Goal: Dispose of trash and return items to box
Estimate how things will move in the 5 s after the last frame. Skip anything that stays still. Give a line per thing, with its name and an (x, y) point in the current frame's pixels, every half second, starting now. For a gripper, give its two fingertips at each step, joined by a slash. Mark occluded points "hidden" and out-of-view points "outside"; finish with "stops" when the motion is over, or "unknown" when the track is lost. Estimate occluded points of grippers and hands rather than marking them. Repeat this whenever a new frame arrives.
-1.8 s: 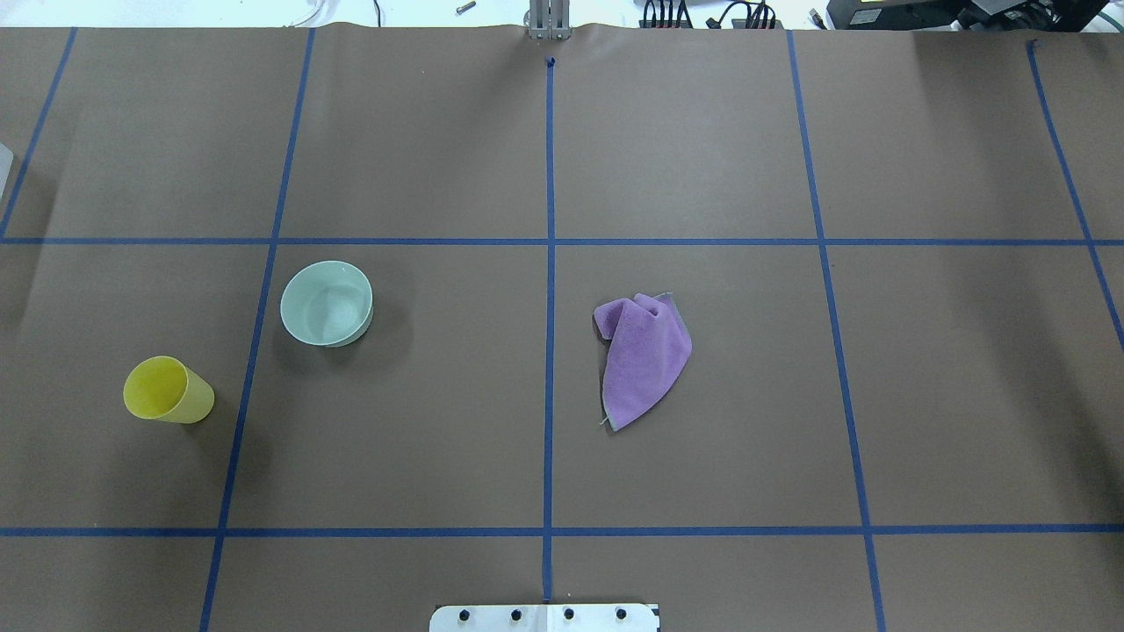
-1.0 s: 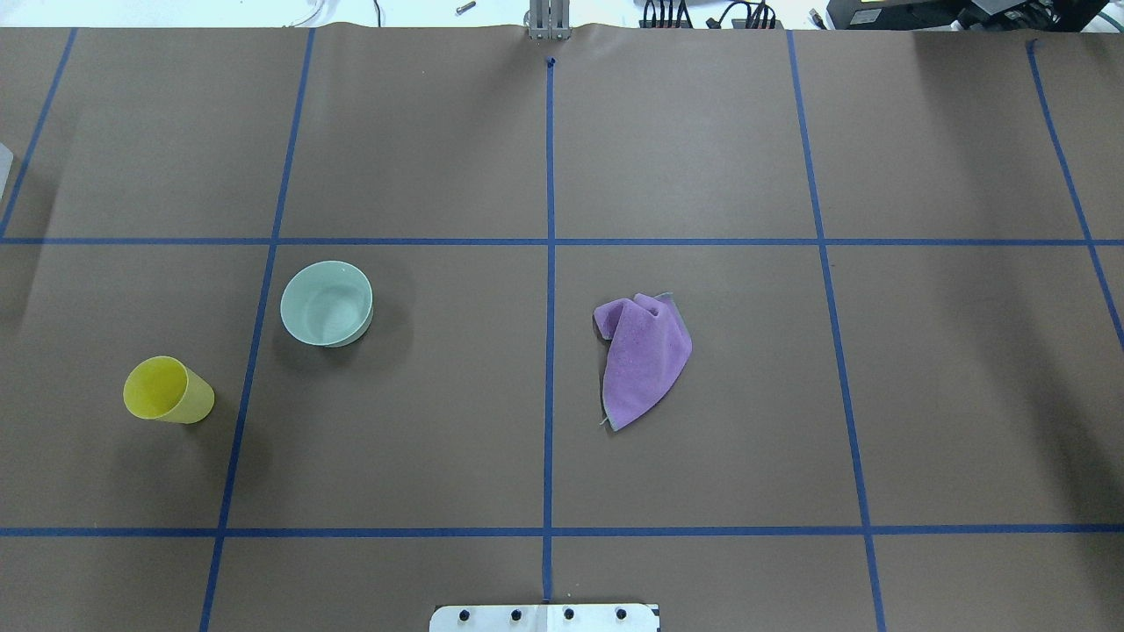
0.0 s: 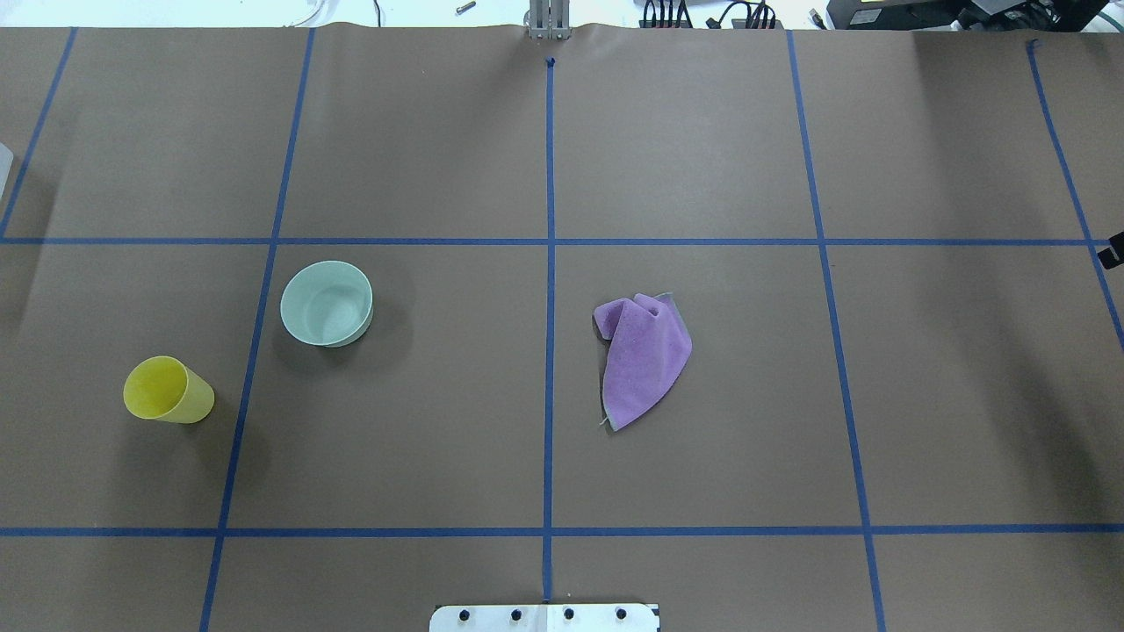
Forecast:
left gripper: outside outside outside (121, 366)/(64, 359) (142, 371)/(87, 364) (149, 375)/(117, 372) (135, 369)/(119, 368) outside outside outside outside
right gripper: (1101, 262)/(1122, 262) (1098, 263)/(1122, 263) (1096, 264)/(1122, 264) (1092, 265)/(1122, 265) (1089, 266)/(1122, 266) (1086, 268)/(1122, 268) (1085, 269)/(1122, 269) (1084, 267)/(1122, 267) (1082, 263)/(1122, 263) (1079, 258)/(1122, 258) (1075, 251)/(1122, 251)

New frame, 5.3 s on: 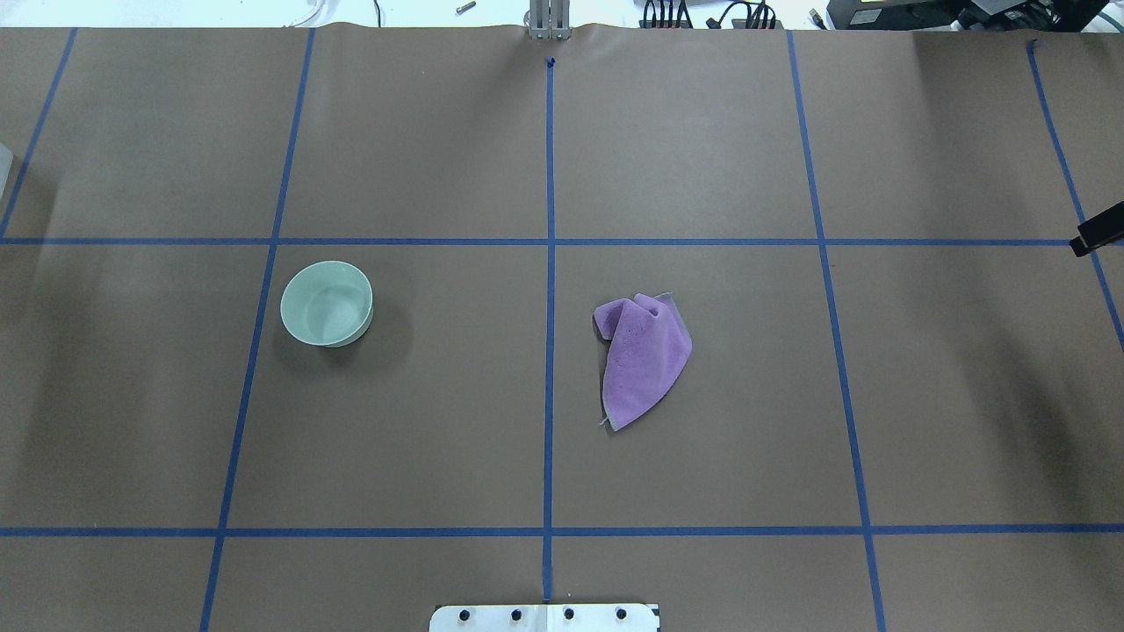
pale green bowl: (327, 304) (327, 304) (327, 304) (327, 304) (327, 304) (329, 308) (331, 312) (237, 243) (85, 189) hidden hidden
left gripper: outside outside outside outside (225, 234)/(153, 227) (259, 267)/(215, 264) (294, 301)/(276, 300) (202, 245)/(188, 243) outside outside outside

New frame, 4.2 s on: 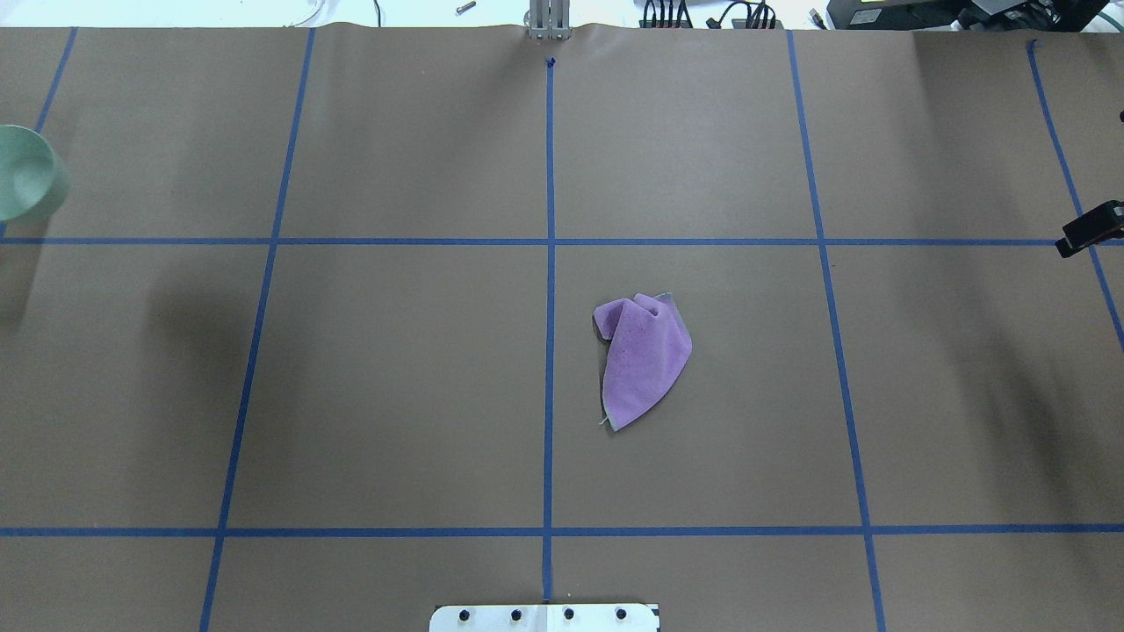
right gripper: (1061, 249)/(1122, 249) (1059, 249)/(1122, 249) (1058, 248)/(1122, 248) (1057, 248)/(1122, 248) (1056, 246)/(1122, 246) (1056, 246)/(1122, 246) (1054, 243)/(1122, 243) (1010, 236)/(1087, 231) (868, 256)/(947, 256) (726, 300)/(803, 303) (636, 333)/(710, 338)

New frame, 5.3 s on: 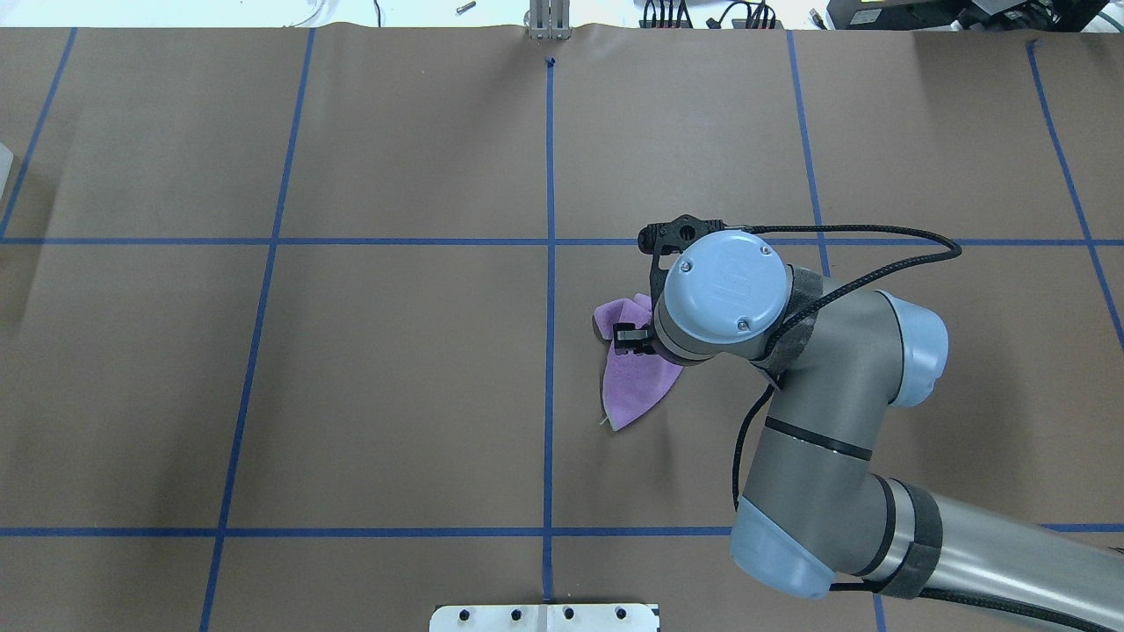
purple cloth: (643, 356) (643, 356) (646, 351) (655, 340) (706, 300) (827, 242) (975, 218) hidden hidden hidden hidden
right gripper: (620, 344)/(692, 348) (614, 336)/(679, 340) (615, 323)/(658, 325) (622, 303)/(646, 305) (686, 251)/(710, 258) (836, 185)/(853, 199) (1010, 163)/(1014, 177) outside outside outside outside

